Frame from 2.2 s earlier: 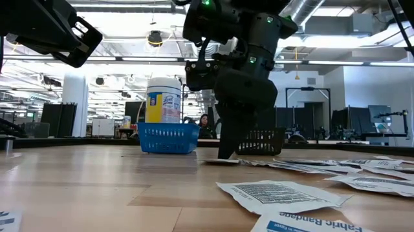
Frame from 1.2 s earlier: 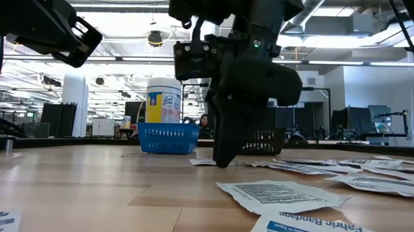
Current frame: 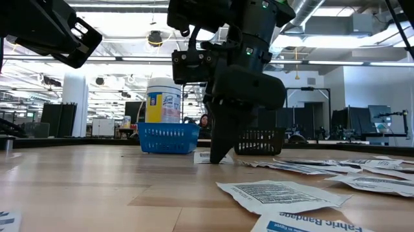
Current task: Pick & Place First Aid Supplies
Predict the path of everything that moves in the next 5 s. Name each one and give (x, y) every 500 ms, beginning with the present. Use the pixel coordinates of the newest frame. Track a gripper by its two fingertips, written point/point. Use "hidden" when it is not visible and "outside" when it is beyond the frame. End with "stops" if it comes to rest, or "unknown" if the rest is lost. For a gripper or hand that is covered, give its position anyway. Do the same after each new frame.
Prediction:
small white wipe packet: (213, 158) (207, 160) (207, 160) (207, 159) (219, 156) (246, 93) hidden hidden hidden hidden hidden
small white wipe packet: (307, 162) (307, 162) (307, 162) (307, 162) (307, 162) (307, 162) (307, 162) (307, 162) (307, 162) (307, 162) (295, 160)
robot's left gripper: (71, 44)/(60, 38) (70, 44)/(60, 38) (71, 44)/(60, 38) (70, 45)/(60, 39) (70, 45)/(60, 39) (69, 46)/(59, 40) (67, 48)/(56, 41) (68, 48)/(57, 42) (67, 47)/(56, 42) (74, 52)/(64, 47) (89, 58)/(81, 53)
robot's right gripper: (214, 162)/(214, 162) (210, 142)/(210, 142) (207, 151)/(205, 149) (210, 173)/(208, 169) (217, 159)/(217, 158) (246, 95)/(246, 95) (255, 119)/(256, 118) (288, 109)/(285, 111) (356, 135)/(345, 137) (311, 115)/(303, 120) (315, 175)/(305, 174)

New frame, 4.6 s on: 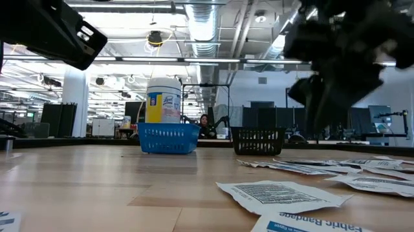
small white wipe packet: (307, 162) (292, 160) (286, 161) (279, 162) (279, 159) hidden hidden hidden hidden hidden hidden
white and blue wrapped bandage: (304, 168) (298, 168) (291, 168) (285, 168) (286, 168) (291, 171) stops
robot's left gripper: (80, 54)/(71, 49) (89, 58)/(81, 53) (89, 58)/(81, 53) (90, 58)/(81, 53) (90, 58)/(81, 53) (93, 59)/(86, 55) (93, 59)/(86, 55) (94, 59)/(86, 55) outside outside outside
robot's right gripper: (316, 128)/(307, 131) (309, 180)/(300, 177) (282, 137)/(273, 135) (286, 178)/(278, 175) (286, 173)/(285, 173) (242, 92)/(242, 92) (256, 133)/(257, 132) (231, 93)/(235, 95) (241, 48)/(231, 57) (239, 60)/(229, 66) (237, 64)/(229, 70)

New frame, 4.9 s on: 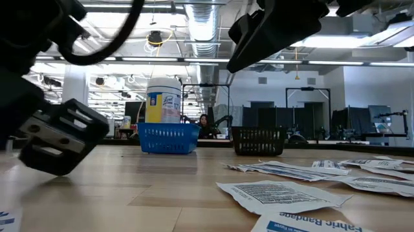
white and blue wrapped bandage: (6, 222) (38, 205) (69, 188) (100, 170) (107, 171) (121, 153) (166, 92) (171, 110) (170, 119) hidden hidden
robot's left gripper: outside outside (91, 174)/(79, 177) (118, 136)/(114, 137) (130, 162)/(116, 163) (126, 176)/(124, 177) (182, 77)/(182, 77) (180, 108)/(181, 109) (183, 100)/(186, 101) (188, 78)/(188, 75) (217, 38)/(219, 34)
robot's right gripper: (239, 63)/(230, 69) (234, 70)/(226, 75) (236, 69)/(228, 74) (235, 69)/(227, 74) (233, 69)/(225, 74) (233, 69)/(226, 74) (233, 69)/(225, 74) (233, 69)/(225, 74) (224, 73)/(221, 79) (274, 103)/(278, 107) (365, 113)/(373, 114)

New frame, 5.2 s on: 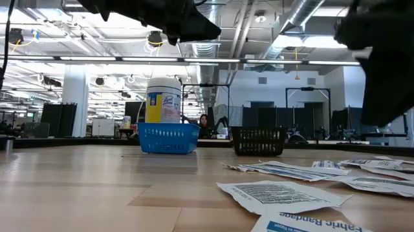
small white wipe packet: (371, 163) (373, 164) (339, 143) (296, 117) (261, 96) hidden hidden hidden hidden hidden hidden
small white wipe packet: (365, 164) (365, 164) (365, 164) (365, 164) (365, 164) (365, 164) (365, 164) (364, 163) (362, 163) (353, 162) (343, 160)
robot's left gripper: (217, 37)/(220, 34) (215, 43)/(218, 39) (211, 46)/(212, 41) (204, 44)/(203, 38) (192, 22)/(188, 13) (181, 31)/(176, 20) (182, 31)/(176, 21) (202, 41)/(200, 35) (203, 45)/(203, 39) (203, 44)/(202, 38) (201, 43)/(200, 37)
robot's right gripper: (369, 124)/(380, 125) (358, 157)/(368, 157) (361, 164)/(363, 164) (293, 127)/(293, 127) (257, 97)/(258, 97) (256, 113)/(260, 112) (308, 126)/(313, 125) (354, 147)/(362, 145) (372, 167)/(381, 165) (359, 162)/(360, 162) (326, 141)/(329, 140)

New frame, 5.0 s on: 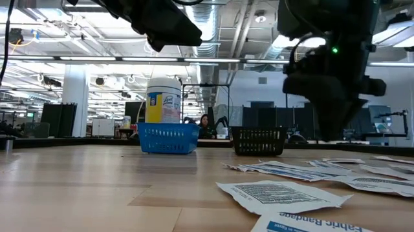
small white wipe packet: (343, 160) (340, 160) (337, 160) (334, 159) hidden hidden hidden hidden hidden hidden hidden
blue-striped wrapped bandage: (329, 165) (329, 165) (329, 165) (329, 165) (329, 165) (329, 165) (329, 165) (329, 165) (307, 145) (281, 120) (250, 91)
robot's right gripper: (326, 141)/(329, 140) (332, 157)/(343, 154) (339, 173)/(345, 170) (329, 160)/(330, 160) (256, 90)/(257, 90) (261, 114)/(266, 112) (286, 125)/(291, 125) (325, 155)/(330, 151) (318, 168)/(323, 165) (311, 165)/(311, 164) (246, 74)/(246, 74)

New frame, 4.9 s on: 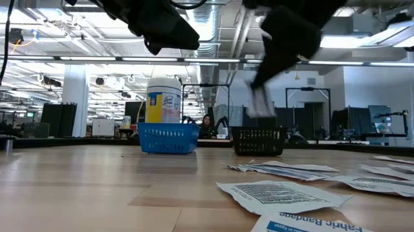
blue-striped wrapped bandage: (260, 100) (208, 57) (204, 59) (193, 52) (185, 52) (176, 53) (166, 50) (175, 53) (180, 42) (180, 44) (181, 61)
robot's left gripper: (198, 47)/(197, 40) (194, 57)/(192, 49) (192, 65)/(191, 58) (192, 66)/(192, 59) (191, 65)/(191, 65) (178, 64)/(178, 64) (166, 72)/(166, 72) (176, 77)/(176, 77) (183, 57)/(183, 57) (183, 57)/(182, 57) (180, 74)/(180, 74)
robot's right gripper: (253, 89)/(253, 89) (214, 47)/(214, 47) (208, 51)/(208, 51) (193, 38)/(193, 38) (194, 39)/(195, 40) (192, 43)/(199, 46) (181, 30)/(189, 44) (177, 20)/(183, 37) (179, 34)/(185, 43) (180, 37)/(181, 39) (194, 24)/(194, 24)

